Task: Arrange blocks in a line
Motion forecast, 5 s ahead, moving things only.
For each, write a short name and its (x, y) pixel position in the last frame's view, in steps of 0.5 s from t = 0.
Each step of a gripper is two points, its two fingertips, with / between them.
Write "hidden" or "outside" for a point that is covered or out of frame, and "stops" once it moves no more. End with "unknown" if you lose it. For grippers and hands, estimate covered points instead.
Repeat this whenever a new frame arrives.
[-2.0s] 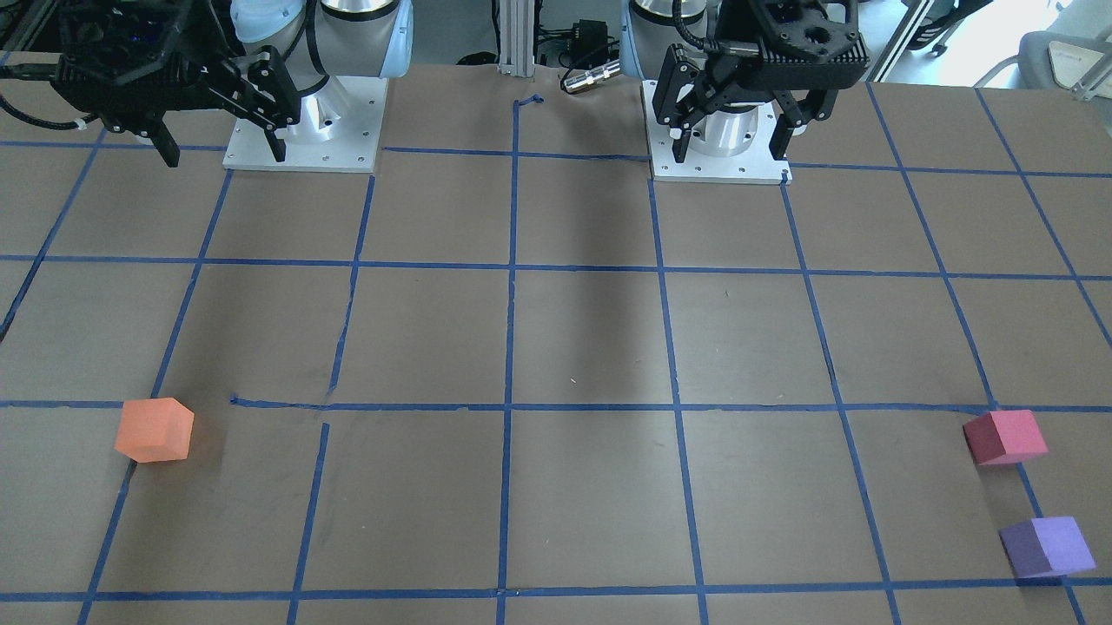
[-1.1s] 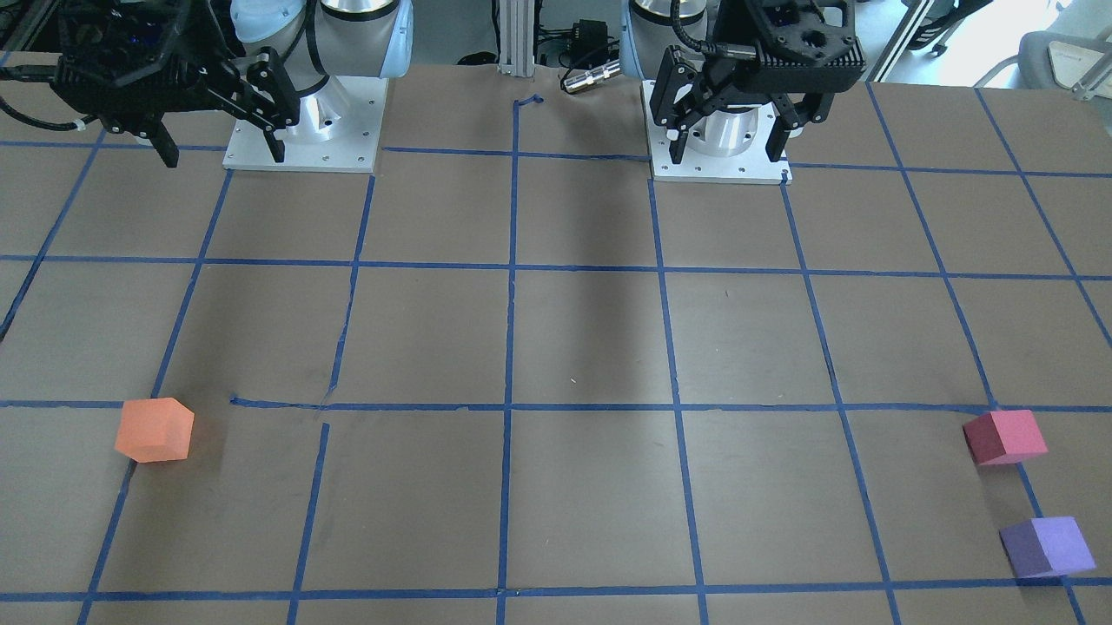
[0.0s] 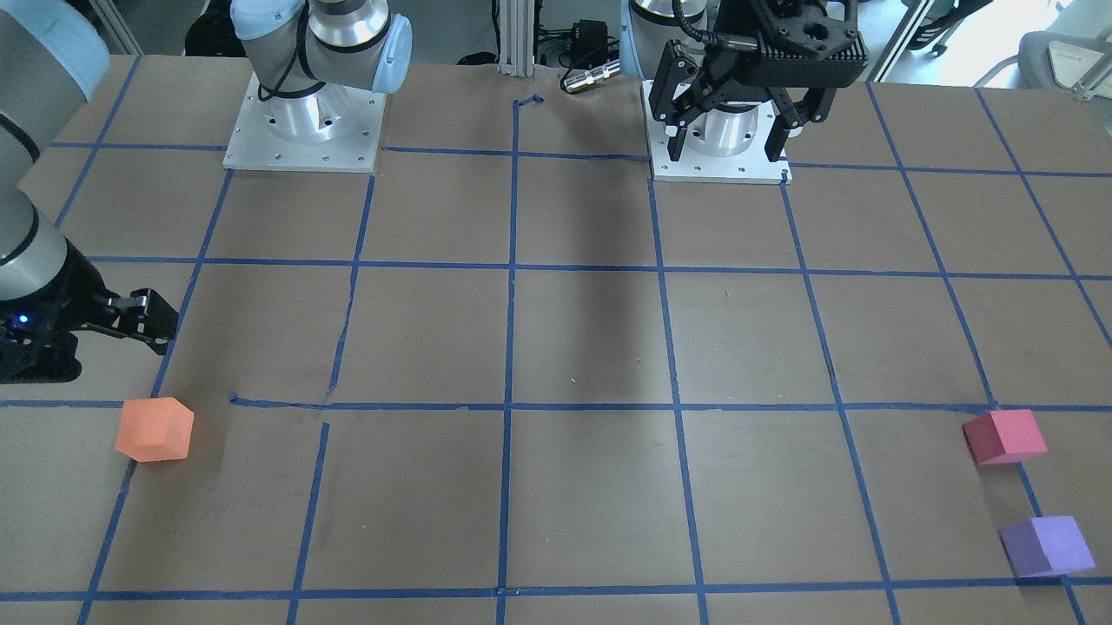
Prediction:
orange block: (155, 429) (155, 429) (155, 429) (155, 429) (165, 439) (176, 449) (238, 454) (342, 442) (440, 414) (502, 408) (532, 420)
robot's right gripper: (163, 344)/(77, 345) (160, 415)/(86, 423) (183, 430)/(116, 439) (189, 428)/(127, 438) (172, 430)/(129, 436) (183, 442)/(140, 446) (250, 445)/(206, 447) (386, 438)/(341, 438) (481, 402)/(437, 400) (532, 405)/(492, 401) (559, 415)/(519, 413)

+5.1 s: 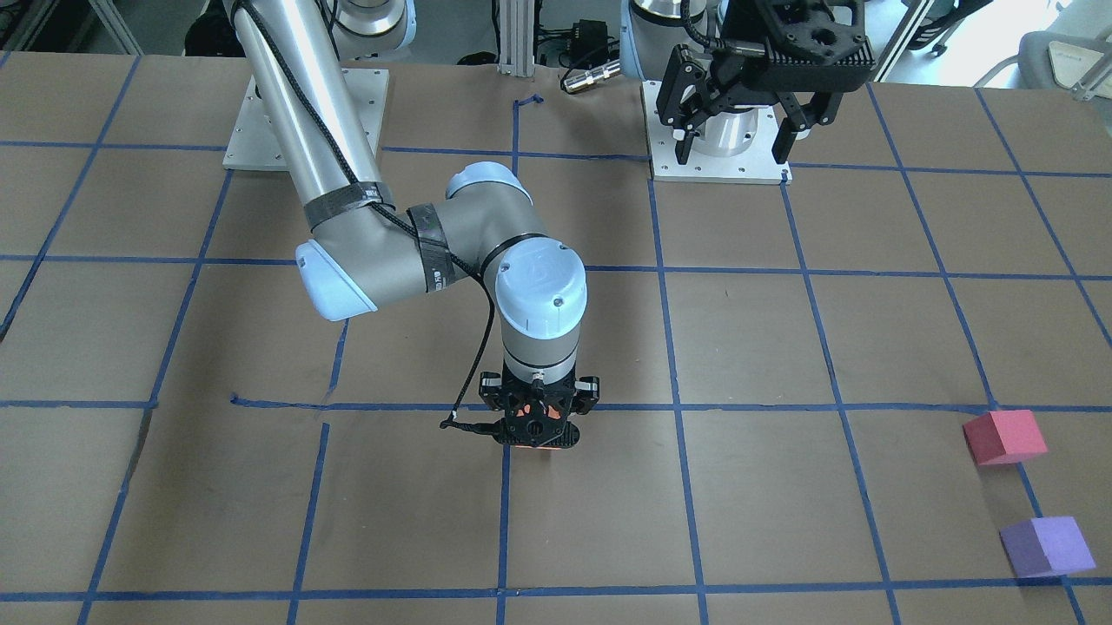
robot's left gripper: (772, 160)/(685, 161) (772, 161)/(684, 162) (773, 165)/(685, 167) (771, 181)/(684, 182) (766, 232)/(679, 233) (756, 273)/(670, 274) (733, 324)/(653, 328) (667, 368)/(591, 374) (607, 402)/(535, 408) (569, 412)/(500, 417) (565, 419)/(500, 423)
robot's right gripper: (559, 416)/(520, 414) (558, 425)/(520, 423) (555, 428)/(516, 427) (553, 430)/(515, 429) (558, 431)/(509, 430) (544, 430)/(478, 428) (439, 401)/(363, 403) (361, 323)/(277, 326) (322, 148)/(229, 149) (294, 192)/(192, 196) (291, 214)/(189, 220)

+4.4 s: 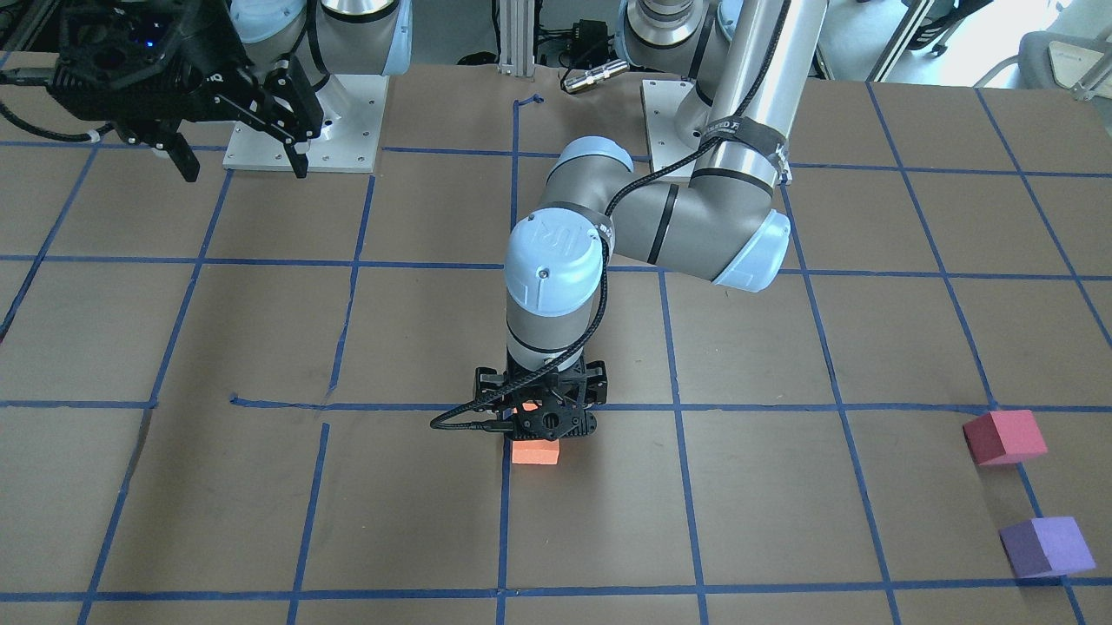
orange block: (535, 434) (535, 434) (535, 434) (535, 434) (622, 444) (709, 455) (821, 454) (939, 450) (1033, 453) (1064, 472) (1056, 475)
robot's left gripper: (573, 411)/(504, 415) (566, 417)/(499, 422) (565, 425)/(501, 428) (555, 431)/(506, 434) (578, 443)/(541, 446) (703, 450)/(665, 455) (873, 442)/(833, 445) (985, 440)/(946, 443) (1045, 449)/(1007, 452) (1070, 469)/(1032, 470) (1060, 472)/(1024, 474)
robot's right gripper: (302, 172)/(202, 176) (289, 214)/(187, 219) (294, 217)/(193, 222) (300, 218)/(203, 223) (288, 203)/(189, 205) stops

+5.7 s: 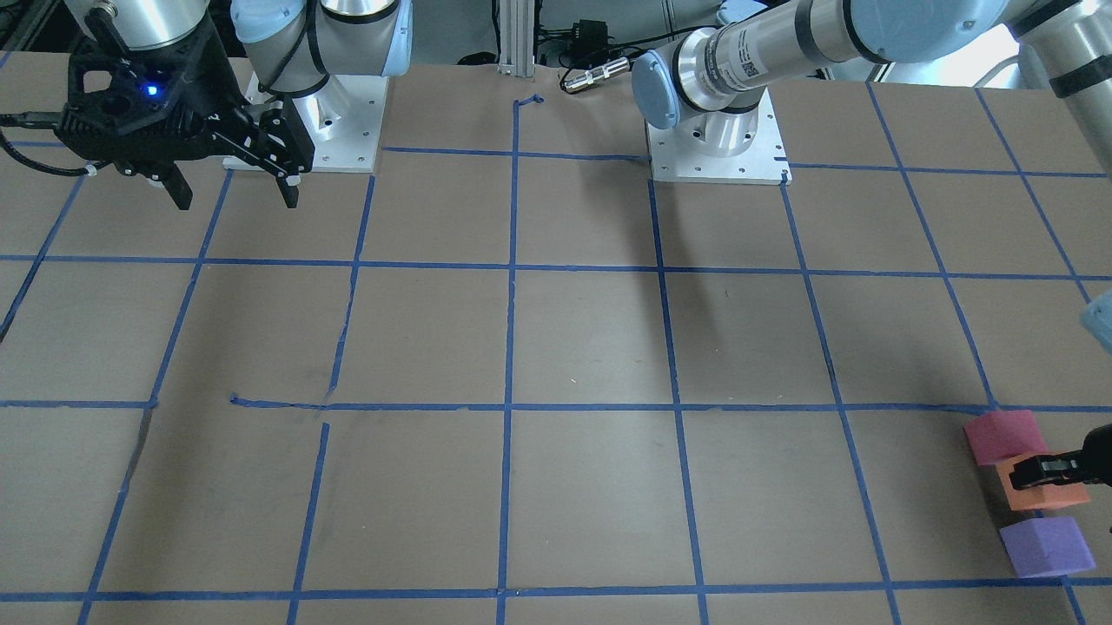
orange block: (1041, 481) (1033, 484) (1026, 487) stops
robot's left gripper: (1048, 480)/(1014, 481) (1039, 488)/(1005, 490) (1027, 490)/(994, 492) (1027, 490)/(993, 491) (1029, 489)/(995, 490) (1029, 489)/(995, 489) (1038, 488)/(991, 487) (1083, 469)/(1015, 467) (1066, 380)/(982, 372) (855, 308)/(762, 300) (741, 244)/(648, 232)

